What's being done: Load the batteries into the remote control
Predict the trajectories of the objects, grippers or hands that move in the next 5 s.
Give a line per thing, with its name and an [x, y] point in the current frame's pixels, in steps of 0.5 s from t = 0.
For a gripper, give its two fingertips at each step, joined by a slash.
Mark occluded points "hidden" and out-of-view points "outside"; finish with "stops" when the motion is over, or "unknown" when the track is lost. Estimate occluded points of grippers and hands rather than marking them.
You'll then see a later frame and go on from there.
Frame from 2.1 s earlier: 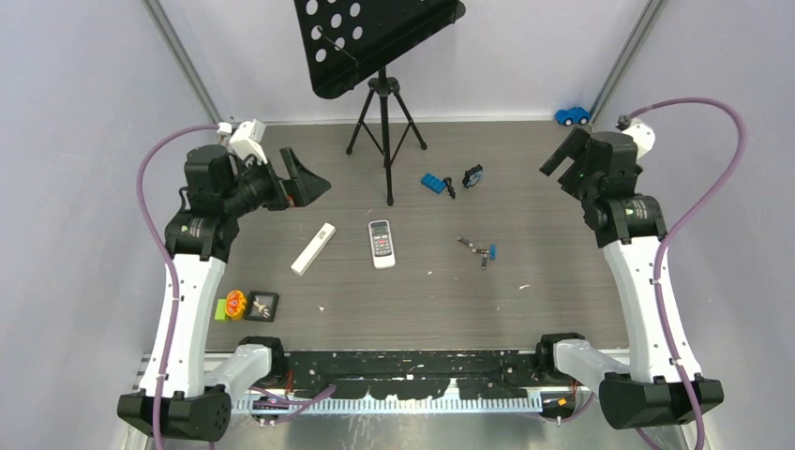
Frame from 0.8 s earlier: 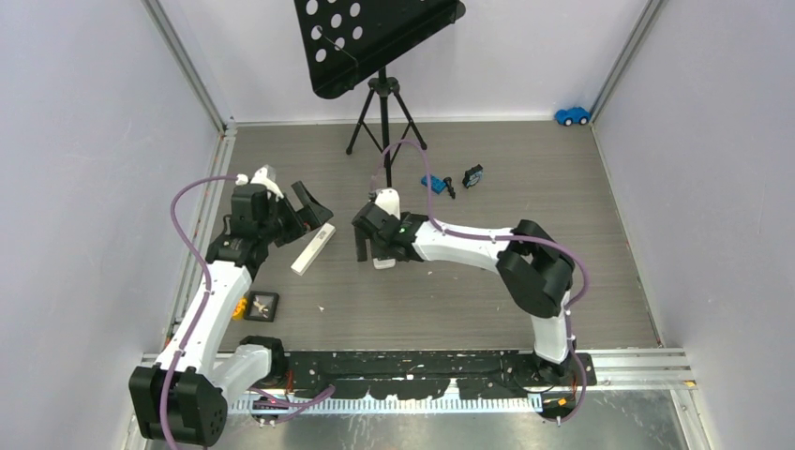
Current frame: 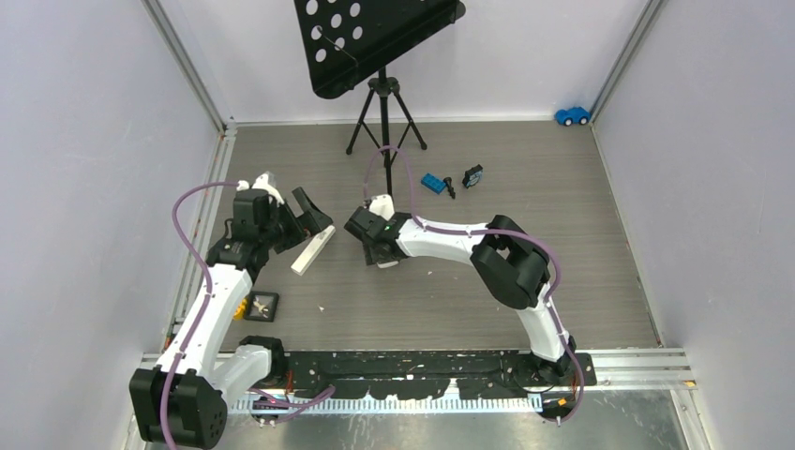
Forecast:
white remote control: [383, 244] [392, 221] [365, 207] [359, 206] [358, 215] [354, 226] [353, 229] [356, 223] [356, 207] stops
white battery cover: hidden hidden [374, 231] [369, 231] [368, 238] [365, 246] [366, 247] [371, 240] [372, 226] stops
robot's left gripper: [302, 235]/[330, 219] [329, 232]/[350, 217] [357, 212]/[364, 198] [361, 209]/[364, 192] [361, 213]/[364, 201] [350, 229]/[356, 214] [351, 234]/[356, 218] [353, 228]/[361, 205] [361, 208]/[363, 195] [360, 197]/[360, 195] [360, 199]/[360, 196]
robot's right gripper: [378, 257]/[398, 252] [385, 234]/[403, 238] [366, 219]/[374, 227] [362, 217]/[366, 228] [364, 223]/[377, 233] [359, 249]/[383, 243] [357, 239]/[368, 236] [382, 218]/[386, 218] [371, 209]/[372, 211] stops

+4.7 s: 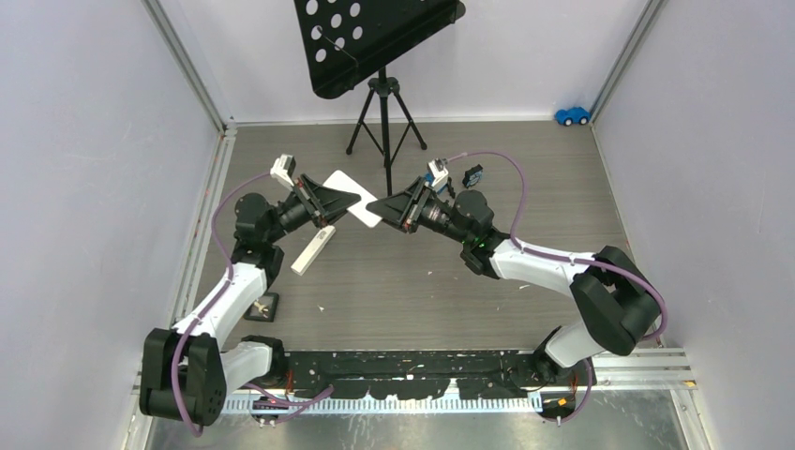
white remote control: [353, 199] [359, 206] [356, 206] [351, 207] [343, 208] [348, 209] [358, 201] [359, 195] [362, 195] [370, 211] [372, 223]
white battery cover: [371, 218] [378, 225] [378, 225] [381, 232] [395, 252] [404, 278] stops
robot's left gripper: [360, 198]/[359, 195] [363, 204]/[363, 201] [353, 202]/[354, 199] [353, 207]/[355, 205] [344, 208]/[347, 206] [350, 209]/[352, 207] [360, 203]/[361, 201] [366, 194]/[366, 191] [368, 195]/[367, 193] [371, 206]/[371, 202] [370, 219]/[370, 219]
robot's right gripper: [368, 207]/[370, 211] [375, 214]/[376, 216] [377, 216]/[378, 220] [379, 226]/[380, 228] [395, 248]/[397, 250] [406, 272]/[419, 278] [400, 247]/[417, 253] [381, 205]/[390, 215] [374, 196]/[375, 198] [390, 203]/[390, 204] [384, 220]/[385, 219]

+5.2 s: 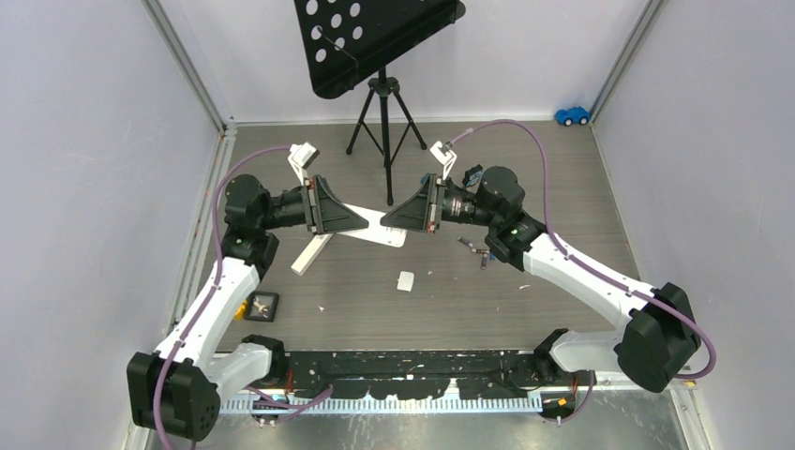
white remote control: [371, 225] [371, 228] [356, 212] [355, 210] [359, 211] [360, 211] [363, 211] [371, 210] [376, 208] stops
black battery: [483, 261] [483, 261] [483, 261] [483, 261] [483, 261] [483, 261] [482, 260] hidden [397, 203] hidden hidden
robot's left gripper: [370, 221]/[369, 221] [370, 224]/[369, 224] [354, 211]/[357, 211] [352, 208]/[355, 208] [356, 209]/[358, 208] [358, 209]/[360, 208] [360, 210]/[362, 209] [368, 207]/[369, 207] [376, 207]/[376, 205] stops
robot's right gripper: [382, 219]/[383, 218] [380, 219]/[386, 215] [437, 217]/[457, 220] [455, 234]/[476, 232] [483, 256]/[495, 258] [481, 256]/[489, 258] [484, 259]/[487, 260] [444, 214]/[446, 214] [401, 176]/[404, 176] [398, 187]/[401, 186] [397, 189]/[400, 188]

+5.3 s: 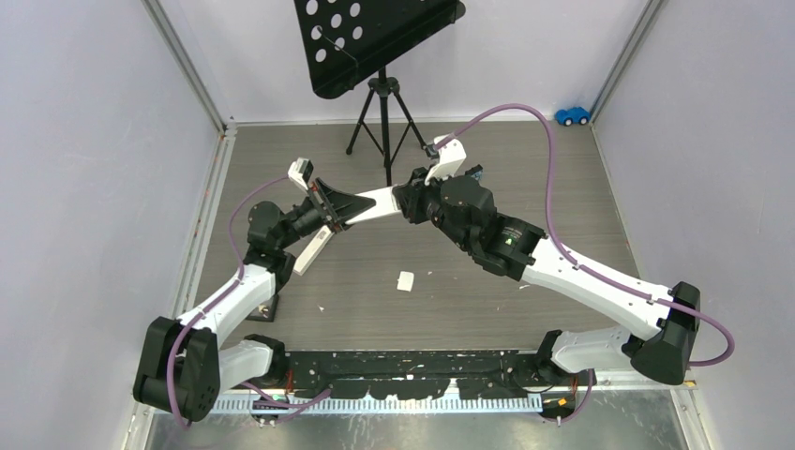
white remote control: [375, 205] [376, 203] [375, 198] [373, 198] [371, 200] [371, 201] [370, 198] [371, 199] [371, 196] [371, 194] [368, 190]
robot's right gripper: [395, 189]/[400, 188] [391, 191]/[404, 188] [401, 184]/[430, 188] [389, 187]/[403, 204] [384, 181]/[394, 198] [383, 184]/[391, 196] [385, 187]/[389, 192] [384, 177]/[391, 189] [391, 184]/[397, 191] [403, 189]/[409, 193] [396, 186]/[400, 188]

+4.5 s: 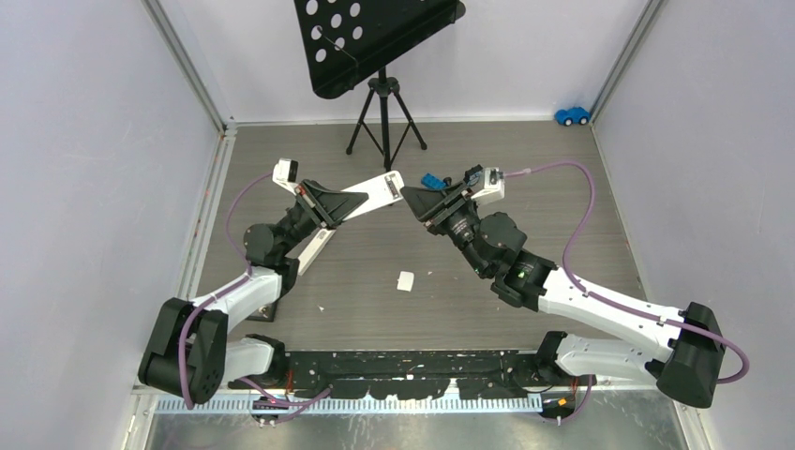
white remote control: [371, 194] [368, 190] [365, 187] [365, 187] [373, 197] [381, 219] [383, 241] [384, 247] [384, 247] [385, 245] [388, 238]
black battery: [393, 188] [388, 182] [384, 178] [384, 178] [392, 189] [400, 215] [402, 240] [402, 248] [402, 249] [403, 247] [408, 239]
blue battery: hidden hidden hidden hidden hidden [492, 251] [492, 251] hidden [492, 251] [478, 221] [426, 250]
robot's left gripper: [368, 193]/[366, 192] [367, 191]/[365, 190] [362, 185]/[360, 185] [362, 186]/[361, 186] [369, 193]/[368, 193] [377, 217]/[378, 216] [379, 240]/[380, 239] [381, 245]/[382, 244] [381, 245]/[382, 245] [382, 244]/[383, 243] [387, 237]/[387, 236]
robot's right gripper: [403, 189]/[409, 193] [396, 186]/[400, 188] [388, 179]/[393, 181] [380, 183]/[389, 186] [386, 204]/[408, 209] [452, 205]/[476, 213] [491, 244]/[504, 249] [494, 255]/[502, 258] [495, 252]/[499, 254] [490, 235]/[491, 235] [428, 240]/[428, 239]

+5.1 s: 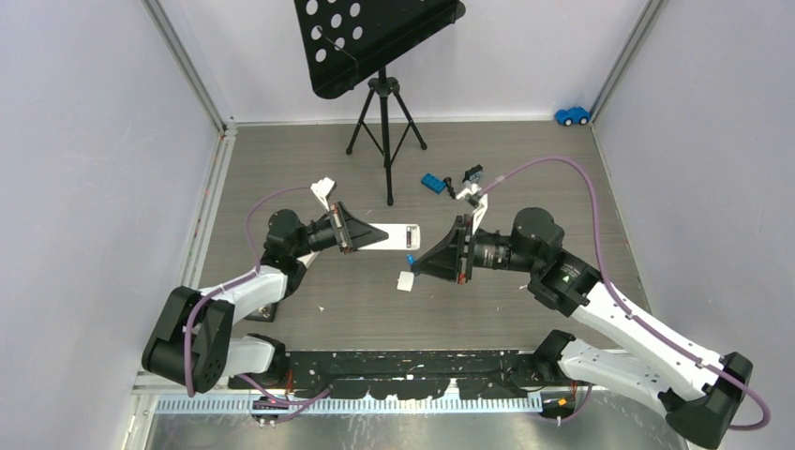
white remote control: [389, 236] [390, 234] [390, 233] [389, 233] [389, 232] [388, 229] [388, 225] [385, 222] stops
black battery: [409, 236] [410, 234] [410, 233] [409, 232] [409, 231] [408, 227] [407, 223] [405, 219] stops
blue battery: [411, 261] [404, 266] hidden hidden hidden hidden [412, 221] [410, 217] stops
robot's left gripper: [387, 235]/[388, 234] [388, 232]/[388, 231] [388, 230]/[389, 228] [389, 231]/[389, 230] [389, 231]/[389, 229] [389, 231]/[389, 228] [387, 226]/[387, 222] [383, 221]/[383, 216] stops
robot's right gripper: [413, 262]/[414, 261] [407, 268]/[408, 267] [418, 241]/[419, 241] [416, 238]/[418, 238] [411, 234]/[419, 234] [403, 232]/[425, 230] [419, 220]/[445, 226] [408, 217]/[427, 228] [405, 219]/[417, 226] [409, 214]/[416, 220] [410, 214]/[415, 218]

